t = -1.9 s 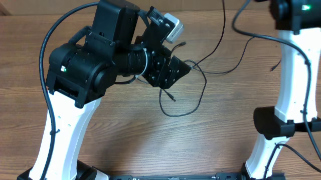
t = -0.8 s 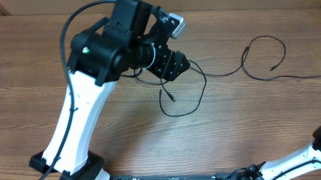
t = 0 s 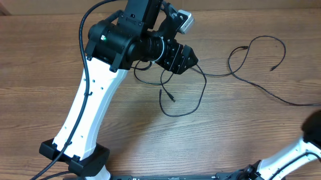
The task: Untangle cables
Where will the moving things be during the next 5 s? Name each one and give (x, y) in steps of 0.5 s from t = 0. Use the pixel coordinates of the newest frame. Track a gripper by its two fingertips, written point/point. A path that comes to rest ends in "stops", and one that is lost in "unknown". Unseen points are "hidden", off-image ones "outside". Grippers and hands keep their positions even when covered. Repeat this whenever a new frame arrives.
black cable 1: (262, 85) (262, 85) (262, 85) (261, 86) (288, 92) (315, 98) (308, 94) hidden hidden hidden (308, 94)
robot's left gripper: (180, 52)/(197, 62) (178, 59)/(194, 69) (180, 61)/(195, 71) (179, 62)/(195, 72) (179, 62)/(195, 72) (179, 61)/(196, 71) (183, 62)/(199, 72) (179, 63)/(196, 73) (176, 63)/(193, 74) (175, 66)/(191, 76) (169, 70)/(186, 80)
robot's right gripper: outside (249, 52)/(270, 57) (227, 62)/(234, 63) (230, 62)/(230, 62) (276, 21)/(276, 21) outside outside (257, 32)/(280, 38) (214, 67)/(234, 69) (209, 76)/(229, 75) (182, 87)/(202, 83)

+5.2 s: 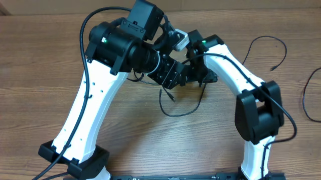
black cable 2: (179, 87) (179, 87) (179, 87) (179, 87) (180, 87) (180, 86) (188, 84) (202, 86) stops
black cable 3: (226, 68) (226, 68) (226, 68) (226, 68) (226, 68) (226, 67) (225, 63) stops
robot's left gripper: (168, 69)/(185, 80) (166, 68)/(184, 79) (168, 69)/(185, 80) (169, 68)/(186, 80) (169, 68)/(186, 80) (170, 66)/(187, 78) (172, 62)/(190, 75) stops
robot's right gripper: (185, 86)/(207, 82) (193, 92)/(216, 94) (197, 90)/(211, 94) (202, 90)/(216, 95) (205, 92)/(212, 94) (208, 92)/(208, 92) (214, 42)/(214, 42) (271, 17)/(271, 17) (223, 56)/(242, 57) (208, 80)/(224, 77) (203, 82)/(206, 82)

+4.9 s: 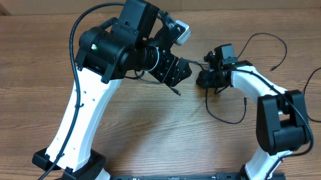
black cable 2: (202, 87) (200, 84) (201, 47) (229, 26) (294, 43) hidden (318, 67) stops
robot's left gripper: (172, 60)/(191, 74) (171, 61)/(190, 75) (171, 61)/(190, 74) (171, 58)/(192, 74) (170, 58)/(192, 74) (173, 61)/(195, 75) (173, 59)/(196, 73) (155, 52)/(178, 62) (147, 57)/(166, 64) (122, 53)/(140, 54) (121, 54)/(142, 54)
robot's right gripper: (200, 83)/(209, 82) (200, 78)/(200, 78) (207, 29)/(207, 29) outside outside outside outside (248, 23)/(274, 33) (230, 39)/(252, 52) (211, 45)/(226, 63) (209, 54)/(216, 69)

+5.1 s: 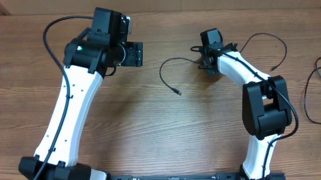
black cable 3: (225, 60) (225, 60) (225, 60) (225, 60) (225, 60) (230, 59) (258, 59) (285, 59) (302, 60) (301, 61) (301, 62)
robot's left gripper: (120, 53)/(142, 54) (121, 53)/(143, 54) (121, 55)/(143, 56) (121, 55)/(144, 56) (123, 55)/(145, 56) (123, 56)/(145, 57) (122, 57)/(145, 58) (126, 59)/(148, 60) (138, 59)/(160, 62) (132, 59)/(157, 63) (79, 71)/(117, 74)
robot's right gripper: (209, 52)/(215, 66) (209, 51)/(216, 67) (212, 54)/(218, 67) (214, 60)/(215, 64) (213, 58)/(217, 66) (213, 56)/(213, 56) (233, 12)/(233, 12) outside outside outside (278, 3)/(314, 15)

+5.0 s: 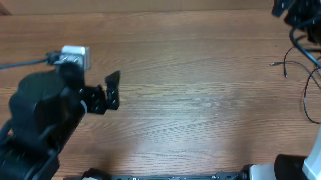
robot's left gripper: (79, 71)/(117, 74) (69, 86)/(105, 85) (79, 106)/(108, 103) (54, 127)/(85, 116) (57, 123)/(86, 110) (68, 125)/(91, 112) (60, 126)/(84, 110) (42, 118)/(55, 97) (48, 115)/(56, 102) (41, 123)/(45, 109) (59, 124)/(65, 107)
robot's right gripper: (278, 3)/(314, 15) (288, 58)/outside (259, 102)/(293, 109) (250, 93)/(283, 95) (247, 104)/(278, 106) (246, 107)/(277, 110) stops

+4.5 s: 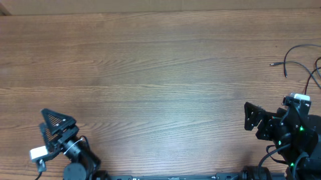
robot's left gripper: (41, 123)/(45, 109) (59, 124)/(65, 107) (67, 117)/(84, 102) (71, 110)/(99, 103) (82, 105)/(111, 106) stops
robot's right gripper: (246, 107)/(277, 110) (246, 107)/(277, 110) (246, 107)/(277, 110) (246, 107)/(277, 110) (246, 107)/(277, 110) (246, 107)/(277, 110) (246, 107)/(277, 110) (246, 107)/(277, 110) (236, 92)/(266, 84) (227, 100)/(257, 88) (240, 96)/(272, 93)

